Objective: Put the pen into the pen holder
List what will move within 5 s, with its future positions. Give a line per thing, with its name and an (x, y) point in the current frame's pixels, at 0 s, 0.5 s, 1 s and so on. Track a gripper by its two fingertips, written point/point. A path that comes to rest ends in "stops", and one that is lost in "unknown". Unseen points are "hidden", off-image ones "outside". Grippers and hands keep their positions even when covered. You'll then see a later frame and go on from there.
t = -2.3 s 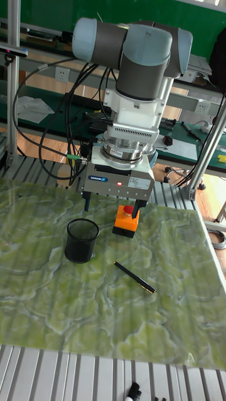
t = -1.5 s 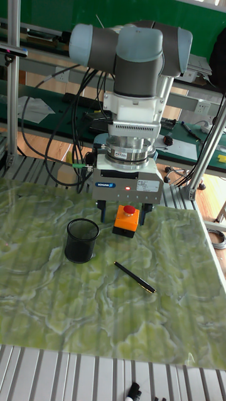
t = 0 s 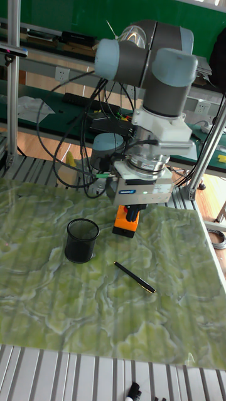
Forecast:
two-finger robot gripper: (129, 221)/(133, 221) (136, 220)/(140, 220) (141, 220)/(144, 220) (142, 222)/(146, 221) (143, 223)/(147, 222) (151, 235)/(154, 234) (159, 251)/(163, 250) (157, 255)/(161, 254) (158, 259)/(162, 258) (160, 265)/(164, 265) (169, 270)/(173, 270)

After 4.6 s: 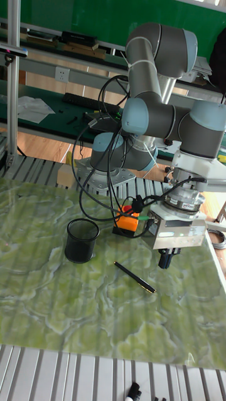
two-finger robot gripper: (162, 268)/(166, 268) (171, 271)/(175, 271) (173, 275)/(178, 275) (169, 284)/(173, 283) (163, 289)/(167, 288) (147, 282)/(151, 281) (143, 281)/(146, 279) (146, 279)/(149, 277) (148, 274)/(151, 273) (141, 274)/(148, 268) (134, 276)/(145, 264)

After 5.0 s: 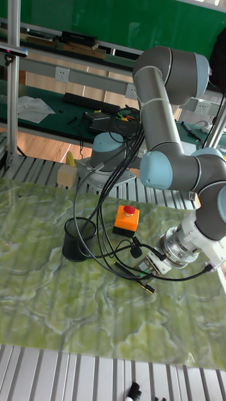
two-finger robot gripper: (134, 276)/(145, 264) (135, 278)/(150, 264) (137, 280)/(154, 264) (135, 282)/(152, 265) (133, 282)/(150, 266) (130, 283)/(147, 266) (130, 283)/(145, 267) (131, 282)/(144, 269) (133, 278)/(140, 272) (134, 277)/(138, 274) (134, 278)/(138, 274)

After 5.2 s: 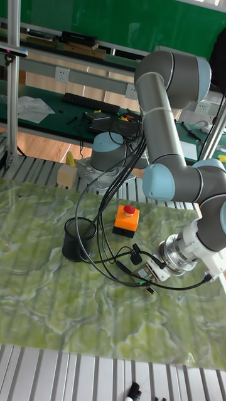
black pen with gold trim: (135, 277) (139, 277) (142, 277) (145, 278) (152, 266) (156, 257) (154, 244) (152, 232) (151, 229) (150, 222) (154, 206)
two-finger robot gripper: (134, 278)/(138, 275) (137, 278)/(141, 275) (141, 278)/(145, 275) (144, 279)/(148, 276) (152, 268)/(156, 265) (156, 259)/(160, 256) (153, 245)/(158, 244) (151, 234)/(157, 233) (149, 230)/(155, 229) (149, 224)/(155, 223) (153, 208)/(159, 207)

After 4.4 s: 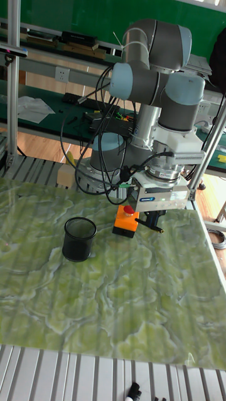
black pen with gold trim: (149, 226) (154, 210) (158, 194) (150, 188) (135, 189) (119, 191) (120, 191) (119, 189) (116, 186) (111, 184) (102, 188)
two-finger robot gripper: (148, 227)/(154, 226) (152, 211)/(159, 210) (156, 195)/(163, 194) (148, 189)/(155, 188) (133, 190)/(139, 190) (117, 191)/(124, 191) (117, 192)/(124, 191) (116, 190)/(123, 190) (113, 186)/(121, 186) (108, 185)/(116, 185) (99, 188)/(106, 188)

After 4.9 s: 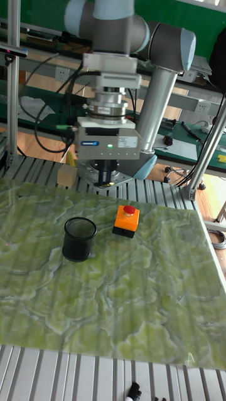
black pen with gold trim: (104, 184) (95, 201) (86, 217) (88, 221) (89, 222) (87, 225) (85, 228) (87, 226) (83, 223) (82, 224) (82, 229)
two-finger robot gripper: (101, 185)/(108, 185) (91, 201)/(99, 201) (82, 218)/(89, 217) (84, 221)/(92, 220) (85, 223)/(93, 222) (84, 226)/(91, 225) (82, 228)/(89, 227) (83, 226)/(90, 225) (80, 223)/(87, 222) (79, 224)/(86, 223) (79, 230)/(86, 229)

